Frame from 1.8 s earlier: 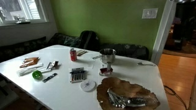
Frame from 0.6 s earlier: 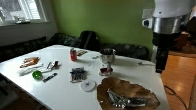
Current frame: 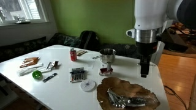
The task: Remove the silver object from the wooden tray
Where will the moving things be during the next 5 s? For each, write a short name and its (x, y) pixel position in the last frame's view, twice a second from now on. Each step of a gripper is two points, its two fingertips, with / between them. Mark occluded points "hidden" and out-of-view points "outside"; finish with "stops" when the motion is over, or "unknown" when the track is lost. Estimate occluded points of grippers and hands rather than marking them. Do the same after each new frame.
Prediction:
silver measuring spoons: (117, 99) (117, 99) (117, 99) (117, 99) (117, 99) (117, 100) (115, 102) (111, 99) (106, 87) (111, 76) (121, 67)
clear plastic packet of dark utensils: (138, 102) (138, 102) (138, 102) (138, 102) (138, 102) (136, 100) (133, 97) (131, 95) (129, 97) (124, 98) (123, 97)
gripper: (143, 64)/(143, 76) (124, 65)/(125, 74) (122, 72)/(126, 83) (116, 75)/(122, 86) (112, 77)/(117, 88) (109, 83)/(111, 91) (107, 91)/(107, 93) (103, 90)/(103, 90) (106, 76)/(106, 77) (117, 68)/(117, 68) (125, 58)/(125, 58)

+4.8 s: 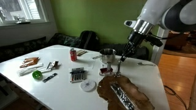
silver measuring spoons: (118, 69) (125, 64) (132, 60) (138, 56) (142, 54) (142, 54) (144, 54) (145, 54) (144, 53) (142, 52) (139, 53)
gripper: (122, 62)/(122, 62) (132, 53)/(132, 53) (137, 52)/(137, 52) (141, 52)/(141, 52) (146, 48)/(146, 48) (146, 49)/(146, 49) (149, 48)/(149, 48) (149, 48)/(149, 48) (147, 46)/(147, 46) (145, 46)/(145, 46) (143, 46)/(143, 46)

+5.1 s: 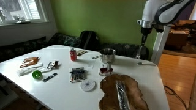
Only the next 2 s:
silver measuring spoons: (139, 53) (138, 53) (136, 54) (134, 56) (130, 61)
gripper: (143, 46)/(143, 46) (142, 45)/(142, 46) (138, 49)/(138, 49) (134, 51)/(134, 51) (129, 58)/(129, 58)

